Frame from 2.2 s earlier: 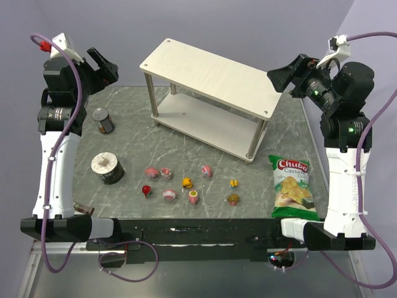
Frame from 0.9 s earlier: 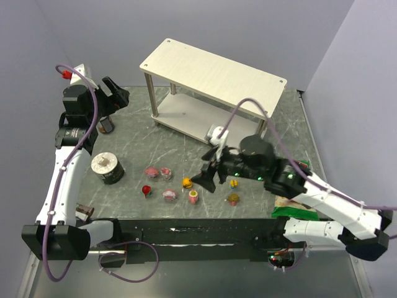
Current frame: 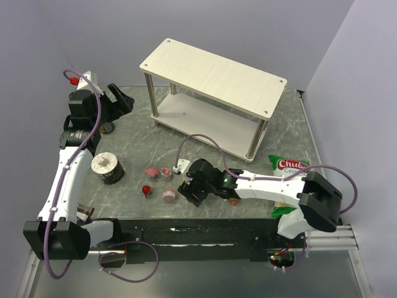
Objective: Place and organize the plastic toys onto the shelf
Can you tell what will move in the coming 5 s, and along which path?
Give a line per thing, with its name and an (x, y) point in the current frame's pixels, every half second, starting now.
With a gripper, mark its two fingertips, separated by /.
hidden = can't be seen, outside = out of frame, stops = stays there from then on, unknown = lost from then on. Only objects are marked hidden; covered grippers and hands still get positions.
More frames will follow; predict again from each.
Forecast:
robot's left gripper: (114, 108)/(133, 100) (115, 110)/(133, 101) (116, 111)/(134, 102) (118, 116)/(136, 107) (121, 121)/(138, 110) (124, 124)/(141, 115) (126, 127)/(142, 119) (126, 128)/(143, 121) stops
robot's right gripper: (188, 200)/(196, 187) (188, 201)/(196, 190) (193, 196)/(200, 190) (199, 197)/(209, 193) (191, 201)/(211, 195) (193, 198)/(211, 186) (197, 203)/(206, 184) (198, 209)/(204, 191) (196, 208)/(201, 192) (197, 207)/(202, 191) (198, 205)/(202, 192)

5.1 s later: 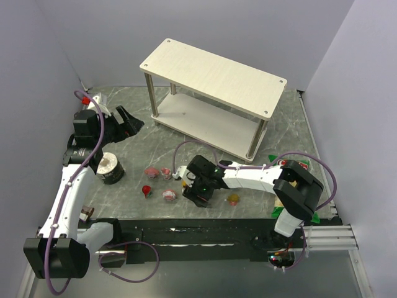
pink toy with yellow top: (201, 198) hidden hidden hidden hidden hidden hidden hidden (186, 154) hidden hidden
robot's left gripper: (126, 129)/(142, 122) (126, 129)/(142, 122) (126, 129)/(142, 123) (126, 132)/(142, 125) (127, 145)/(142, 135) stops
robot's right gripper: (198, 205)/(203, 192) (197, 198)/(204, 185) (202, 175)/(216, 167) (209, 154)/(224, 152) (210, 146)/(225, 148) (209, 148)/(224, 150) (186, 152)/(201, 155) (174, 160)/(188, 162) (181, 150)/(195, 153) (194, 145)/(208, 148) (208, 141)/(221, 144)

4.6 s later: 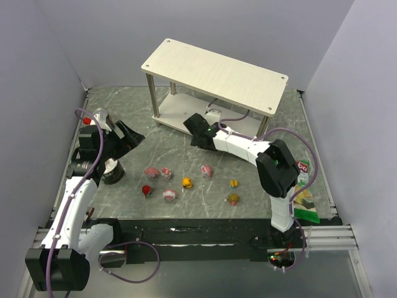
robot's right gripper: (199, 143)/(213, 145) (211, 140)/(224, 144) (220, 138)/(233, 143) (227, 137)/(240, 142) (232, 138)/(245, 144) (232, 138)/(245, 143) (233, 138)/(246, 143) (231, 139)/(247, 145) (230, 139)/(248, 146) (228, 144)/(247, 151) (224, 155)/(245, 160)

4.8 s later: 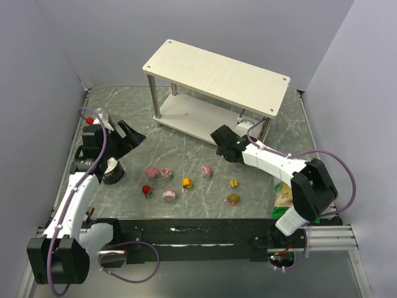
robot's left gripper: (130, 147)/(144, 137) (130, 150)/(144, 140) (131, 151)/(145, 141) (131, 151)/(145, 141) (131, 153)/(145, 142) stops
robot's right gripper: (227, 151)/(247, 157) (215, 160)/(237, 164) (201, 162)/(222, 166) (191, 166)/(209, 175) (192, 169)/(207, 180) (197, 167)/(211, 178) (200, 168)/(213, 178) (202, 168)/(212, 175) (194, 169)/(205, 172) (195, 165)/(207, 164) (202, 152)/(214, 151)

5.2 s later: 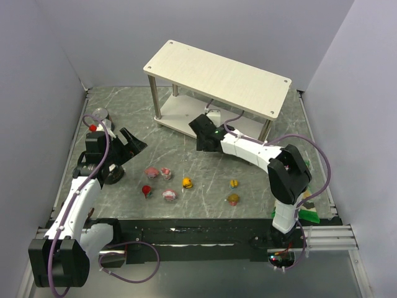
robot's right gripper: (204, 146)/(216, 146) (210, 141)/(222, 142) (213, 136)/(225, 137) (214, 137)/(226, 137) (214, 137)/(226, 138) (214, 137)/(226, 138) (215, 137)/(226, 138) (215, 138)/(228, 139) (215, 137)/(233, 138) (214, 136)/(232, 137) (212, 141)/(231, 141)

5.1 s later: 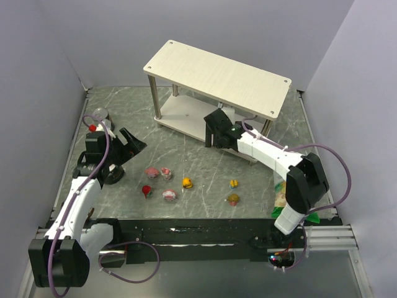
small pink figurine toy: (166, 173) (166, 173) (166, 173) (166, 173) (166, 173) (167, 173) (168, 173) hidden hidden hidden (200, 131)
robot's left gripper: (131, 155)/(145, 144) (129, 157)/(144, 147) (122, 154)/(138, 144) (124, 155)/(142, 146) (116, 158)/(135, 147) (119, 158)/(137, 148) (120, 157)/(139, 147) stops
robot's right gripper: (212, 143)/(231, 143) (183, 168)/(202, 163) (164, 172)/(183, 167) (155, 170)/(174, 166) (163, 171)/(177, 169) (164, 175)/(176, 173) (168, 172)/(178, 170) (187, 142)/(197, 142) (193, 127)/(203, 127) (194, 126)/(204, 126) (197, 130)/(207, 130)

